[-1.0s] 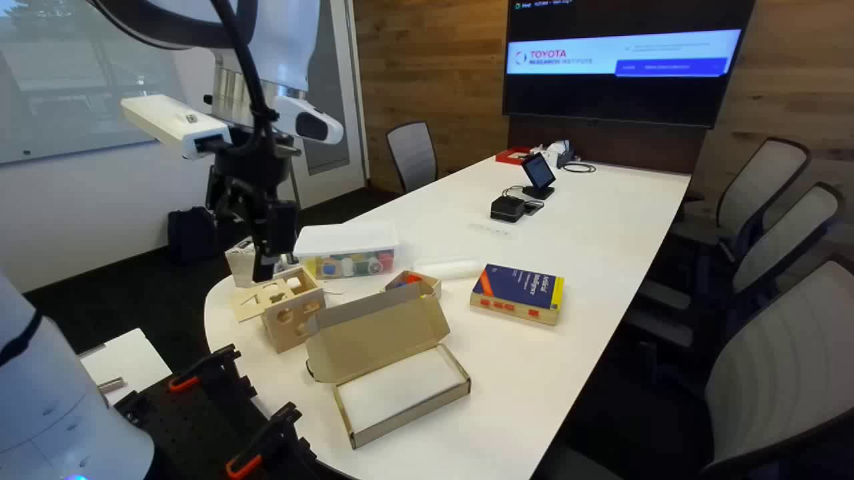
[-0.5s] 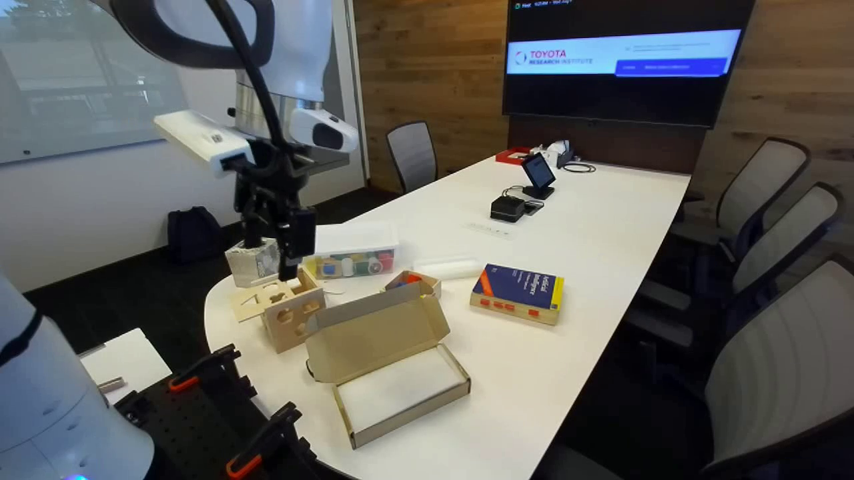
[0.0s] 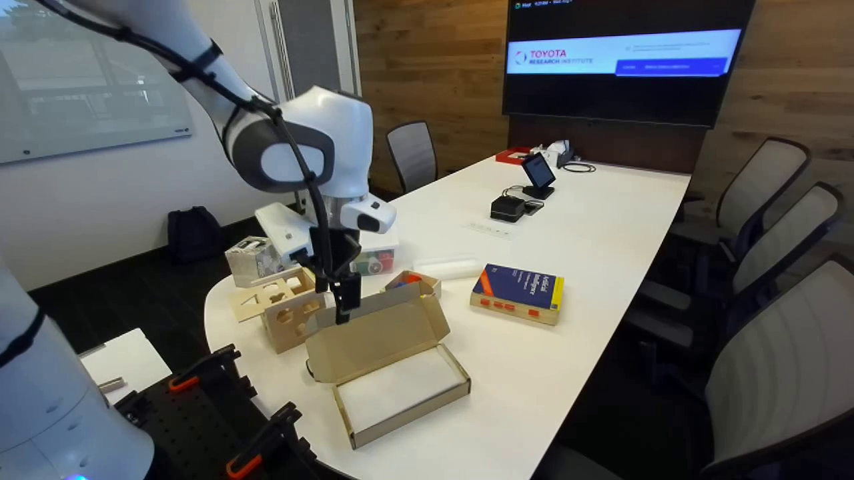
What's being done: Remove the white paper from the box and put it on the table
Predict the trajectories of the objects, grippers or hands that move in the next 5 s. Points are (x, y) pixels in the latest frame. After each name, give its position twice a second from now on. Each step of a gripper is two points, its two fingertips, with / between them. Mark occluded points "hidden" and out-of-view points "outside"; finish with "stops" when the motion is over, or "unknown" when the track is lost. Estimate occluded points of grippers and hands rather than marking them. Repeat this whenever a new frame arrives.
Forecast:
gripper: (342, 319)/(322, 291) (368, 377)/(357, 343) (393, 407)/(383, 372) (397, 398)/(391, 376) (394, 391)/(394, 390) (396, 388)/(396, 388) (404, 375)/(401, 361) (395, 373)/(385, 340) (395, 392)/(385, 356) (388, 393)/(378, 362) (388, 395)/(379, 366)

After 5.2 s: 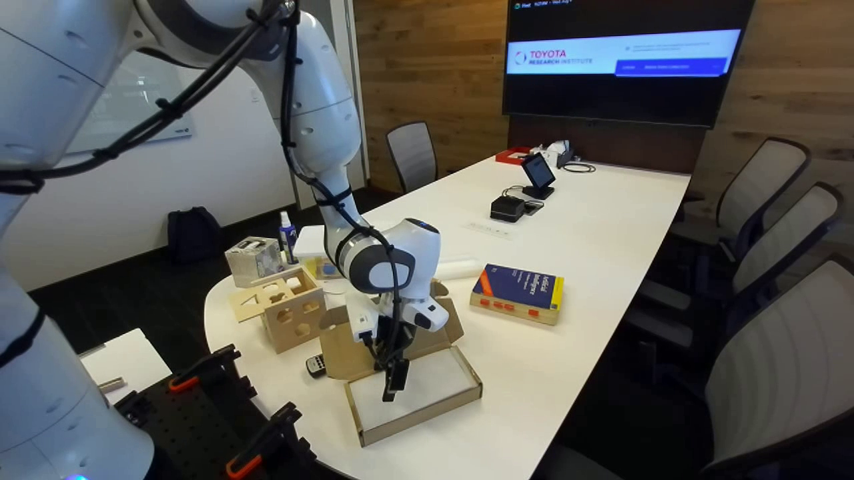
white paper sheet: (411, 389) (411, 389) (410, 387) (411, 386) (412, 384) (418, 373) (428, 345) (440, 335) (446, 379) (451, 432) (466, 455)
open cardboard box: (402, 367) (402, 367) (401, 364) (404, 363) (409, 362) (417, 357) stops
gripper: (389, 399)/(379, 370) (390, 403)/(381, 375) (390, 400)/(379, 375) (386, 393)/(379, 380) (386, 389)/(385, 387) (388, 381)/(388, 381) (402, 347)/(402, 347) (414, 327)/(414, 327) (400, 386)/(400, 386) (420, 423)/(420, 423) (440, 434)/(441, 421)

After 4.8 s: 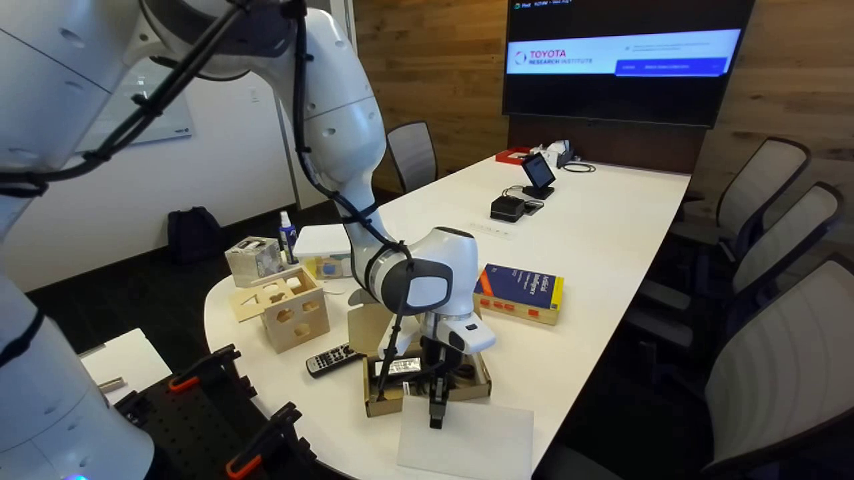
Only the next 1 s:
white paper sheet: (466, 440) (467, 475) (467, 475)
gripper: (437, 425)/(437, 421) (443, 439)/(446, 413) (454, 402)/(452, 365)

